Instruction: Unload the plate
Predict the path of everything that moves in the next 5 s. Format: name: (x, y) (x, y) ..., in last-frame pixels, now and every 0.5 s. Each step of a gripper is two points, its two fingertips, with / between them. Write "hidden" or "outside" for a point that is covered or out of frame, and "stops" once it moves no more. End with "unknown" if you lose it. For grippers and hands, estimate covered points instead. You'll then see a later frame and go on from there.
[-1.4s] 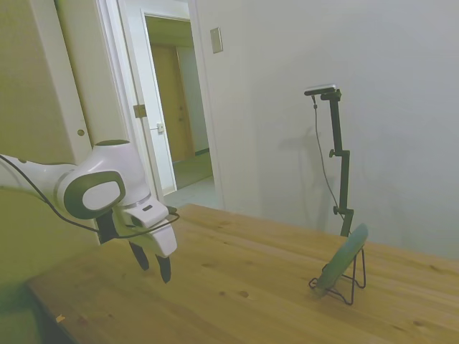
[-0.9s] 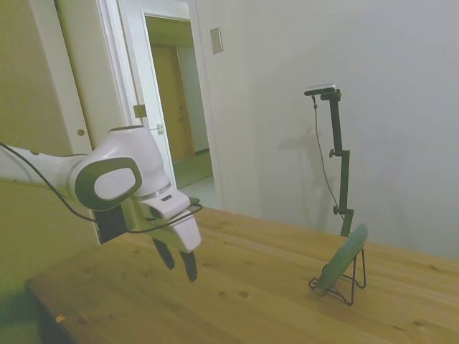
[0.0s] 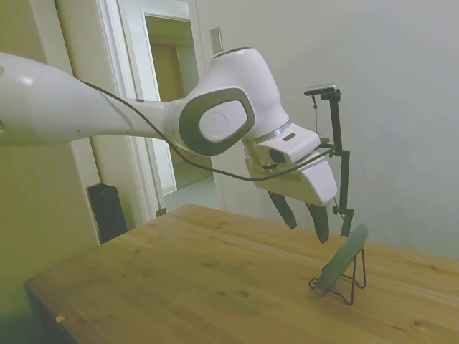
green plate: (341, 261) (341, 261) (341, 261) (341, 261) (341, 261) (341, 261) (341, 261) (346, 264) (338, 238) (303, 200) (267, 216)
gripper: (325, 239)/(296, 226) (344, 231)/(315, 220) (350, 215)/(322, 213) (369, 224)/(339, 226) (380, 235)/(349, 236) (380, 237)/(349, 238) (374, 237)/(354, 238) (367, 238)/(361, 238) (361, 226)/(361, 226) (322, 187)/(322, 187) (278, 204)/(278, 204)

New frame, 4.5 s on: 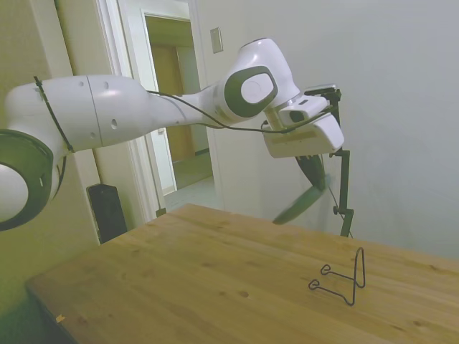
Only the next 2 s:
green plate: (303, 200) (267, 216) (251, 239) (256, 257) (257, 259)
gripper: (322, 187)/(322, 187) (278, 204)/(278, 204) (271, 246)/(271, 246) (277, 269)/(277, 269) (278, 269)/(278, 269)

